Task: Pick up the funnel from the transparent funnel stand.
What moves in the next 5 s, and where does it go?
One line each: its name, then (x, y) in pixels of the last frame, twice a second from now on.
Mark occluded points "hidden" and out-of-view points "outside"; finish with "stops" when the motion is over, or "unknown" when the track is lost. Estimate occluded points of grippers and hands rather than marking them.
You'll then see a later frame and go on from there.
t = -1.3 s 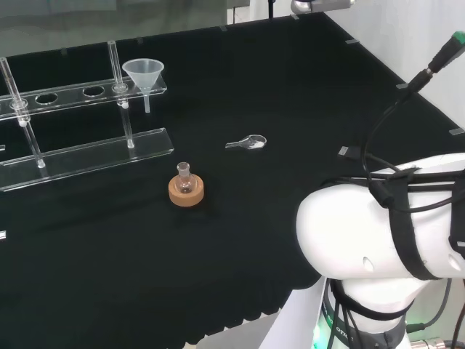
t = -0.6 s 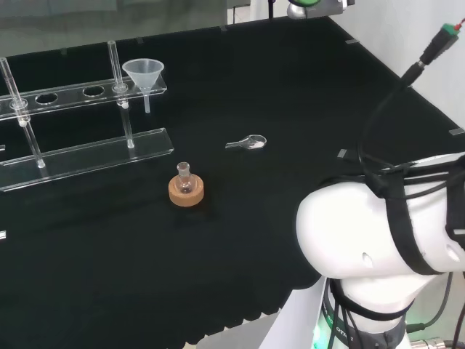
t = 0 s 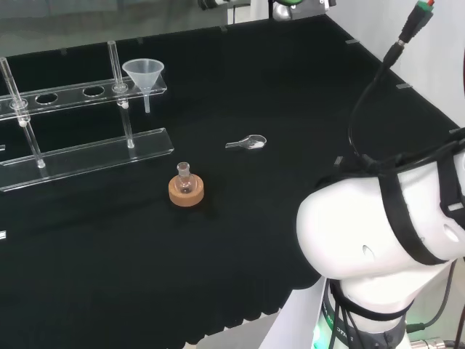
robot's hand: outside outside outside (164, 3) (145, 17) (127, 35) (121, 51) (123, 60) (124, 64) (133, 73) (139, 74)

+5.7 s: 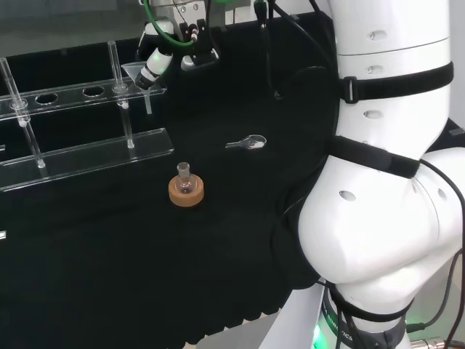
translucent plastic funnel: (142, 78) (143, 77) (144, 76) (144, 76) (144, 77) (144, 76) (143, 69) (142, 63) (141, 55) (138, 44) (135, 33)
robot's hand: (141, 76) (135, 69) (125, 59) (131, 63) (135, 71) (138, 77) (136, 77) (142, 75) (145, 65) (142, 53) (139, 43)

